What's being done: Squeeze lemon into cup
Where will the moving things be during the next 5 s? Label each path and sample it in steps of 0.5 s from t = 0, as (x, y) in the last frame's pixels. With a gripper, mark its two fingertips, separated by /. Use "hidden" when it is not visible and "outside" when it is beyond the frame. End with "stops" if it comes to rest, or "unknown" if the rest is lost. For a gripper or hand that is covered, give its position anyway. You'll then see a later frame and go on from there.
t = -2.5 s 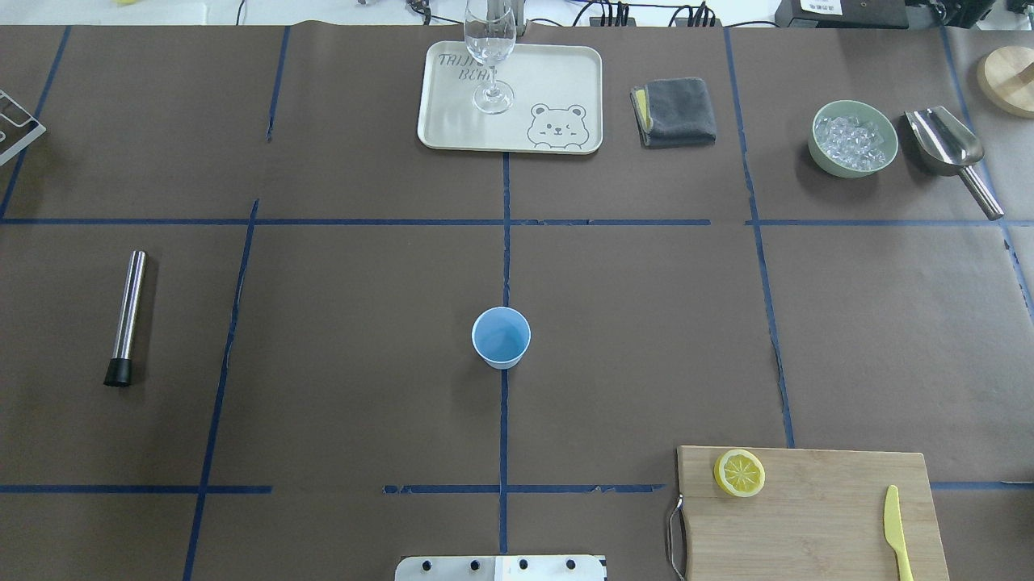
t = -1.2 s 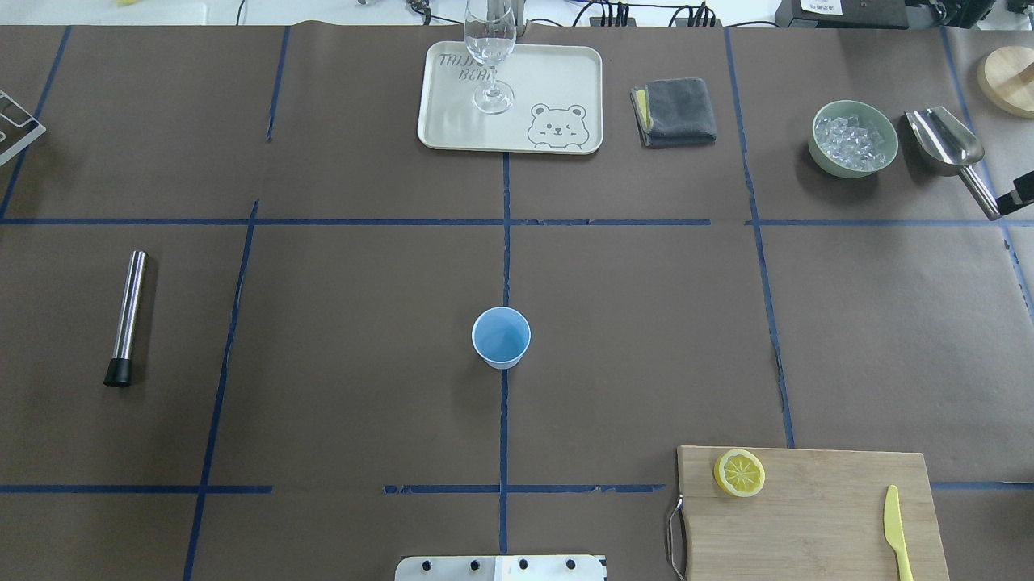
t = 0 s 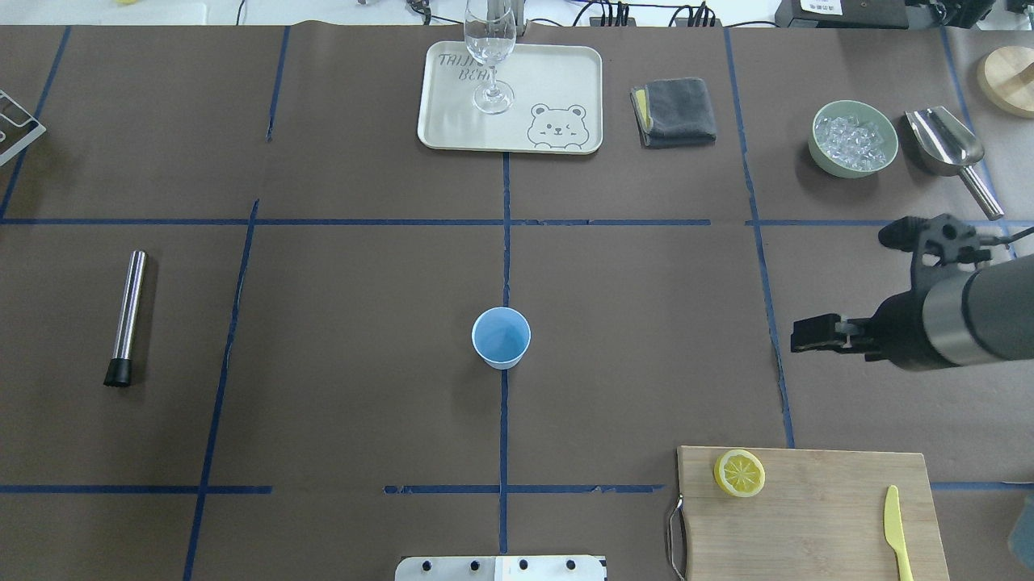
robot's right gripper: (795, 345)/(863, 353) (723, 439)/(791, 445) (711, 467)/(777, 470) (706, 475)/(771, 477) (699, 478)/(763, 480) (699, 475)/(763, 477) (701, 474)/(765, 476) (704, 469)/(764, 471) stops

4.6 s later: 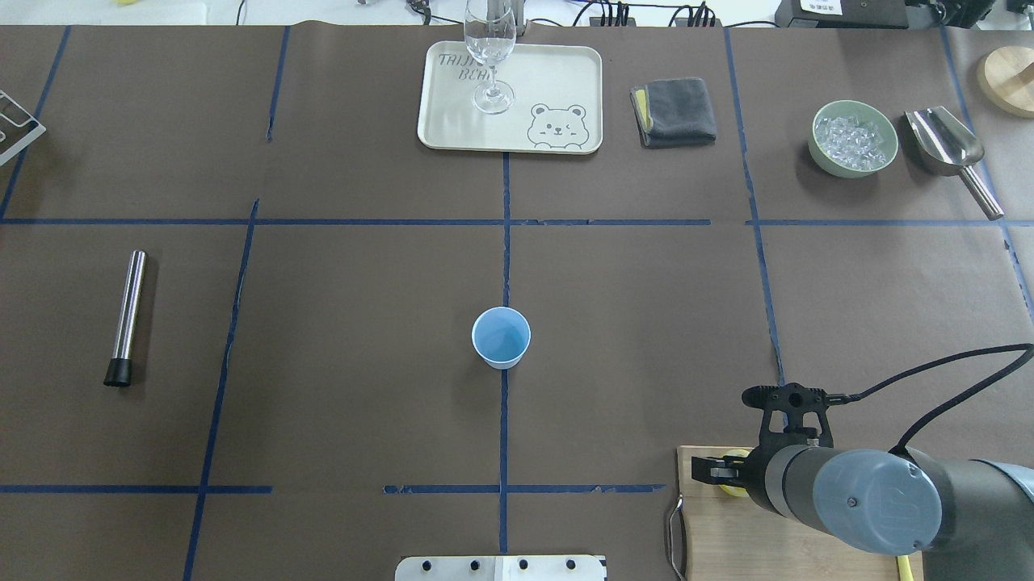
lemon slice: (740, 473) (740, 473) (740, 473) (736, 472) (732, 471) (734, 473) (736, 465) (730, 439) (677, 396) (581, 352) (514, 328)
robot's right gripper: (705, 464)/(764, 467) (709, 465)/(764, 468) (711, 465)/(757, 468) (712, 465)/(754, 467) (713, 464)/(749, 467) (719, 466)/(750, 468) (721, 458)/(753, 461) (714, 422)/(745, 428) (666, 379)/(698, 387) (558, 329)/(590, 338) (499, 305)/(531, 314)

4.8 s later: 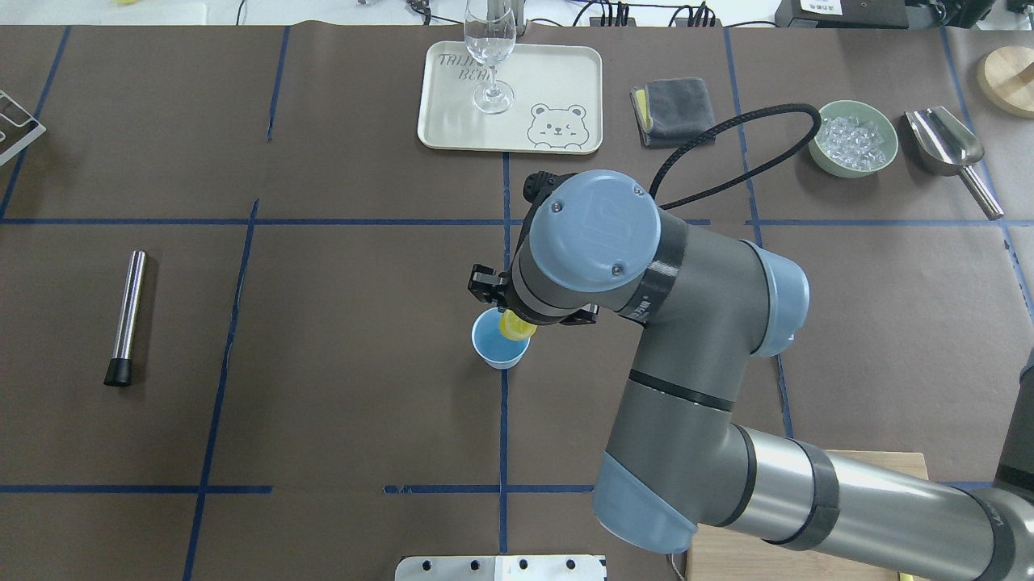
lemon slice: (517, 323) (509, 338) (504, 342) stops
robot's left gripper: outside outside outside outside outside outside outside outside/(26, 220) (39, 256)/(109, 258) (66, 267)/(130, 266) (105, 287)/(165, 283)
robot's right gripper: (507, 307)/(540, 315) (495, 322)/(528, 330) (489, 329)/(522, 336) (484, 324)/(526, 333) (472, 320)/(538, 335) (510, 305)/(578, 315) (652, 242)/(723, 238) (870, 190)/(939, 180) outside outside outside

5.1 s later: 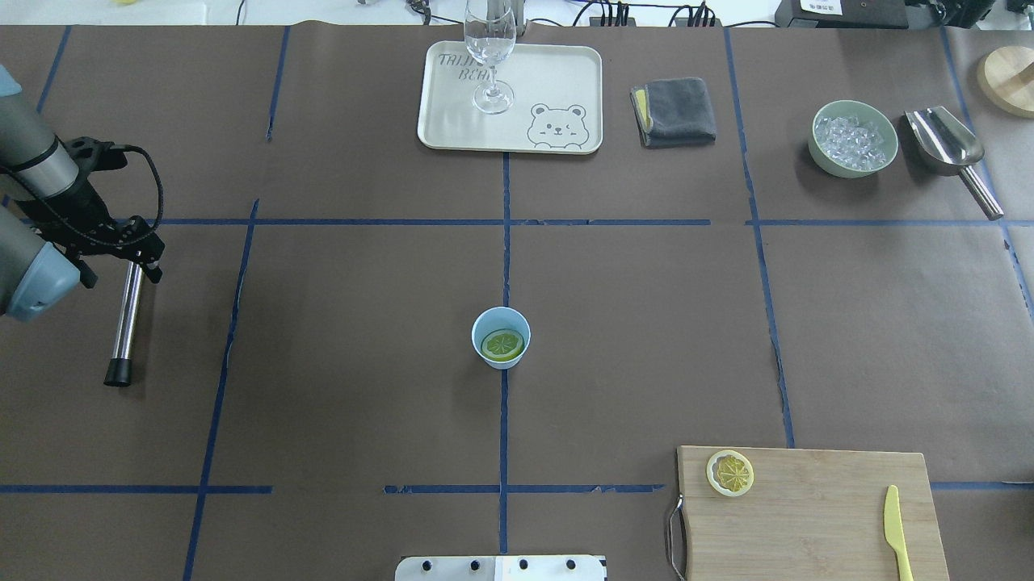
steel muddler with black tip: (126, 320) (126, 320) (126, 318) (130, 301) (133, 283) (162, 259) (252, 215) (339, 178) (397, 210) (423, 228) (445, 252)
robot's left gripper: (109, 290)/(168, 286) (104, 293)/(163, 291) (106, 294)/(161, 292) (130, 296)/(150, 295) (137, 281)/(155, 281) (154, 216)/(174, 218) (231, 128)/(252, 132) (328, 151)/(351, 154) (384, 184)/(407, 183) (413, 222)/(434, 220) (440, 244)/(460, 242)

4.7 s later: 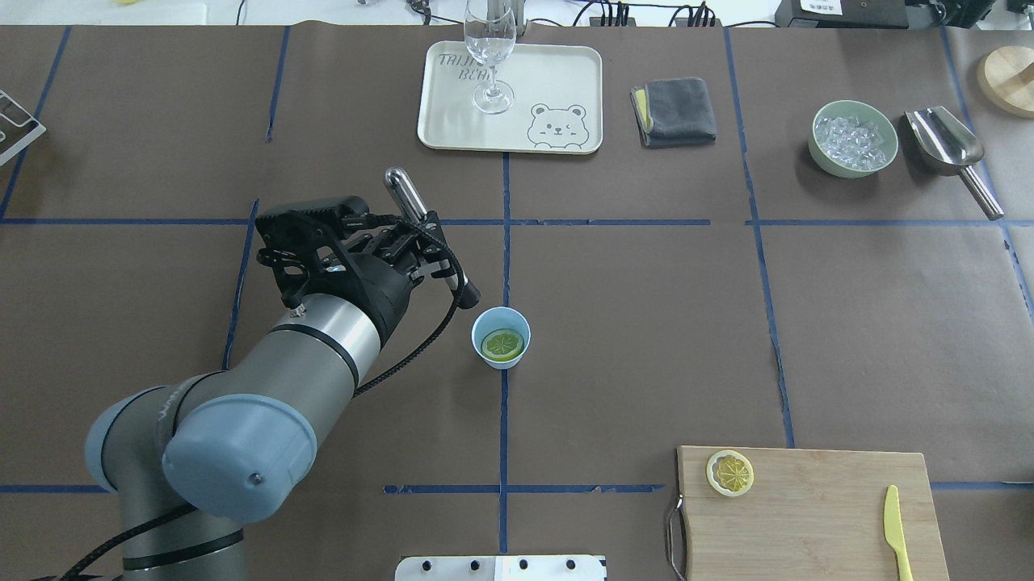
steel muddler with black tip: (431, 237) (455, 262) (474, 284) (480, 293) (482, 282) (459, 257) (377, 227) (284, 242) (144, 341) (106, 361) (110, 341)
robot's left gripper: (424, 225)/(445, 223) (447, 256)/(467, 255) (460, 271)/(480, 271) (468, 279)/(487, 279) (470, 268)/(489, 268) (447, 225)/(469, 226) (354, 205)/(373, 208) (233, 230)/(251, 234) (149, 308)/(166, 314) (111, 329)/(130, 333) (132, 296)/(151, 297)

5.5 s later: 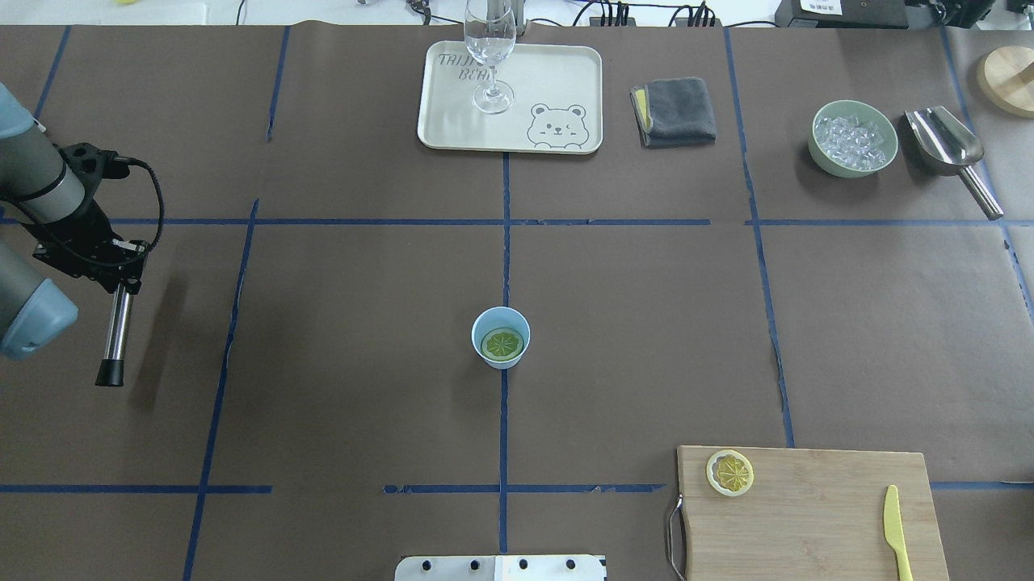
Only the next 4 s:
robot's left gripper: (123, 290)/(143, 291) (105, 275)/(164, 277) (70, 195)/(133, 196) outside outside outside outside outside outside

